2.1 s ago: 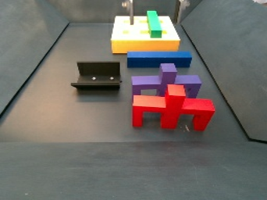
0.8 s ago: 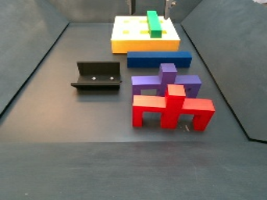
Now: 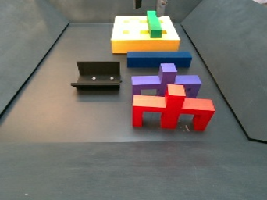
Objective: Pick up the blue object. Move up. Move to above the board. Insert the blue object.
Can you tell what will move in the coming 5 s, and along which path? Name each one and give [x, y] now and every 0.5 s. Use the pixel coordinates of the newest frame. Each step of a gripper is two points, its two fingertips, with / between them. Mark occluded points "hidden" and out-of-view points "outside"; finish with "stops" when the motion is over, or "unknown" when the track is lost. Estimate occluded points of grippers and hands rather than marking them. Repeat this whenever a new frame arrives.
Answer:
blue rectangular bar: [159, 59] [159, 59] [159, 59] [159, 59] [159, 59] [159, 59] [159, 60] [158, 60] [156, 61] [157, 59] [159, 47]
gripper: [137, 7]/[158, 15] [142, 6]/[153, 15] [147, 21]/[151, 33] [151, 36]/[154, 49] [157, 50]/[161, 64] [158, 52]/[161, 66] [160, 56]/[162, 65] [158, 57]/[159, 63] [157, 58]/[159, 64] [157, 58]/[158, 64] [158, 45]/[160, 51]

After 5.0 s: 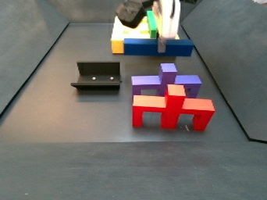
blue rectangular bar: [159, 47] [164, 2] hidden hidden hidden hidden hidden hidden hidden [134, 5] [138, 14]
gripper: [158, 45]/[160, 51] outside/[167, 1] outside outside outside outside outside outside outside outside [131, 10]/[141, 10]

